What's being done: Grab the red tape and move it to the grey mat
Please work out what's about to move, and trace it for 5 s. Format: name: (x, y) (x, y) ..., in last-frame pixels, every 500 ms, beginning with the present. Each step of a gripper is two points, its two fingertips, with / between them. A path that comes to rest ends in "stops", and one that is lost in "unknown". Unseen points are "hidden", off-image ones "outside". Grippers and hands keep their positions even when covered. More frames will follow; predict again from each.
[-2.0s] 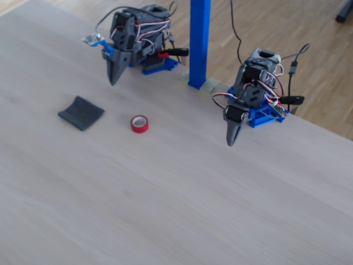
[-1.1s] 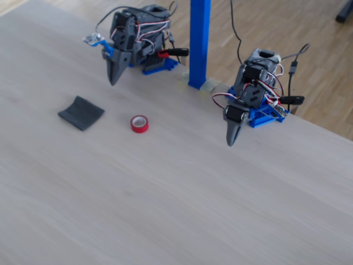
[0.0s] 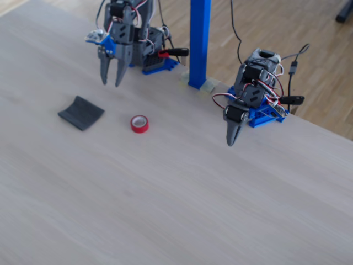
red tape roll: (140, 124) (140, 124) (140, 124) (140, 124) (140, 124) (139, 120) (138, 114) (138, 111) stops
left gripper: (105, 84)/(116, 87) (115, 100)/(129, 100) (127, 109)/(140, 108) (124, 115)/(137, 115) (120, 120)/(133, 122) (119, 122)/(132, 123) (118, 124)/(131, 124) (118, 121)/(132, 121) (122, 112)/(135, 111) (126, 103)/(139, 102) (129, 103)/(141, 103)

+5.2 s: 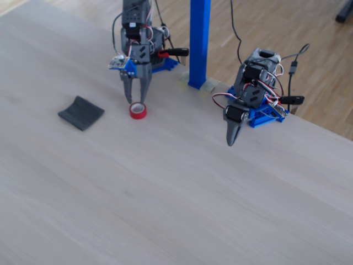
red tape roll: (138, 111) (138, 111) (138, 110) (137, 109) (137, 108) (132, 105) (108, 97) (84, 86) (75, 84) (73, 92) (72, 102)
left gripper: (130, 103)/(142, 103) (125, 103)/(137, 104) (125, 105)/(136, 107) (125, 107)/(136, 109) (128, 109)/(134, 109) (123, 106)/(129, 106) (100, 98)/(105, 97) (76, 85)/(81, 86) (68, 82)/(72, 84) (66, 89)/(70, 92) (65, 99)/(69, 102)

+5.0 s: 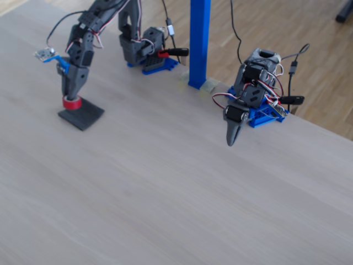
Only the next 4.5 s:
red tape roll: (72, 102) (72, 111) (72, 114) stops
left gripper: (65, 99)/(69, 102) (64, 101)/(70, 105) (62, 99)/(69, 103) (60, 94)/(67, 98) (73, 84)/(75, 85) (83, 80)/(85, 81) (91, 82)/(93, 83) (102, 84)/(103, 86) (106, 84)/(108, 86) (111, 84)/(112, 86)

